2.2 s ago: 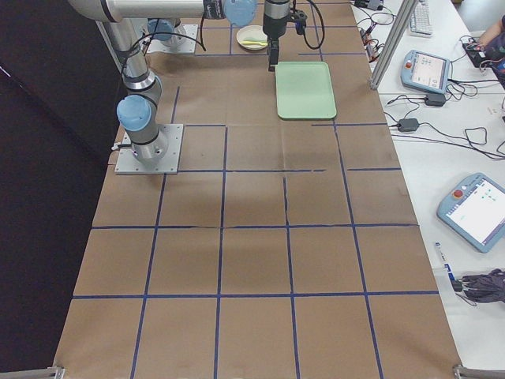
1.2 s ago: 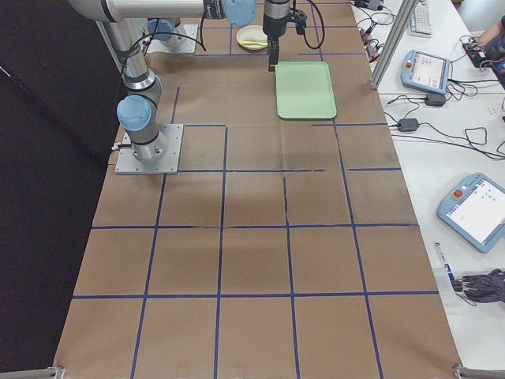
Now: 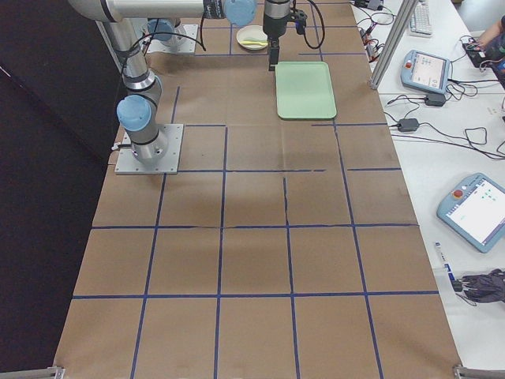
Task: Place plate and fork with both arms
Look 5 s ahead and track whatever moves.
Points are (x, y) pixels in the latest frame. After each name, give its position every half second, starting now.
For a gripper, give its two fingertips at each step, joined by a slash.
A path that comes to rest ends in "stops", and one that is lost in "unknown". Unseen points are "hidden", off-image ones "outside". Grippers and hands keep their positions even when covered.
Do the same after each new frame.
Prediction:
robot's left gripper: outside outside outside outside outside/(257, 2) (262, 8)/(260, 16) (259, 17)/(257, 25) (257, 22)/(255, 28) (257, 24)/(256, 30) (257, 26)/(256, 31) (256, 29)/(256, 30)

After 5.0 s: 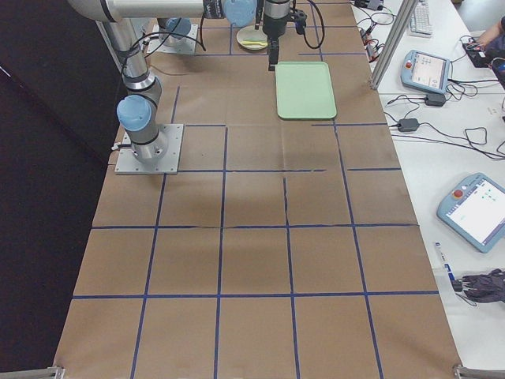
white round plate: (253, 37) (258, 38) (263, 38) (268, 39) (280, 44) (296, 59) (303, 70) (306, 75) (309, 80) stops
yellow plastic fork: (255, 43) (260, 43) (265, 43) (270, 43) (282, 50) (298, 65) (305, 77) (308, 81) (311, 86) stops
pale green spoon: (255, 38) (260, 38) (265, 39) (270, 39) (282, 46) (297, 61) (304, 72) (307, 77) (311, 82) stops
robot's left gripper: (256, 29)/(256, 30) (257, 28)/(257, 28) (261, 28)/(261, 28) (266, 28)/(266, 29) (277, 33)/(277, 33) (291, 48)/(291, 48) (301, 60)/(302, 61) (305, 66)/(305, 66) (306, 68)/(306, 68) (306, 69)/(307, 70) (299, 48)/(302, 53)

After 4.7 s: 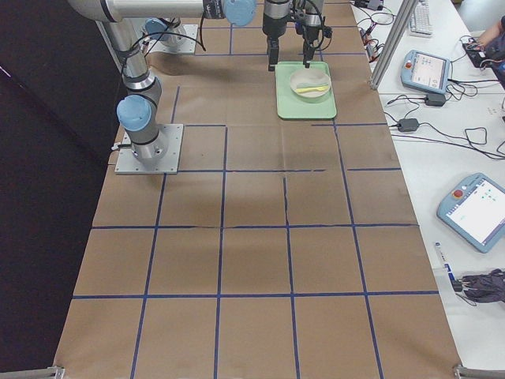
robot's left gripper: (305, 65)/(306, 67) (295, 34)/(297, 41) outside/(273, 8) outside outside stops
robot's right gripper: (270, 55)/(271, 71) (271, 55)/(272, 71) (276, 57)/(277, 73) (288, 59)/(290, 75) (301, 55)/(302, 69) (311, 56)/(312, 70) (313, 67)/(314, 78) (310, 78)/(311, 85) (310, 82)/(310, 89) stops

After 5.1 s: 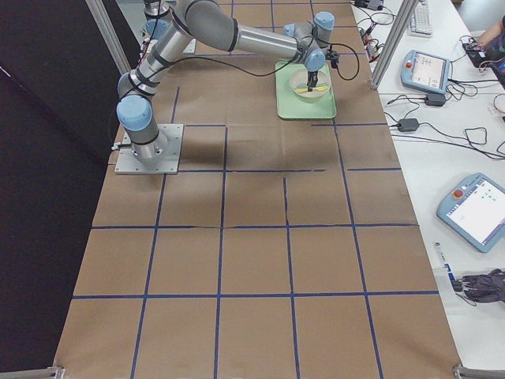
yellow plastic fork: (312, 89) (311, 89) (311, 89) (311, 88) (312, 85) (312, 83) (312, 87) (311, 94) (311, 99) (311, 104) (312, 109)
robot's right gripper: (309, 86)/(309, 91) (308, 88)/(308, 93) (308, 88)/(308, 94) (308, 89)/(308, 93) (308, 89)/(308, 92) (309, 84)/(309, 86) (307, 83)/(307, 85) (306, 93)/(306, 96) (307, 101)/(307, 104) (309, 106)/(309, 109) (309, 104)/(309, 111)

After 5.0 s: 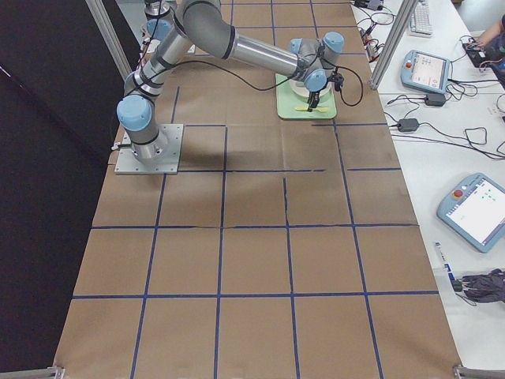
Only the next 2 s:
robot's right gripper: (309, 105)/(309, 111) (309, 91)/(309, 104) (296, 82)/(297, 97) (275, 68)/(275, 83) (271, 61)/(271, 77)

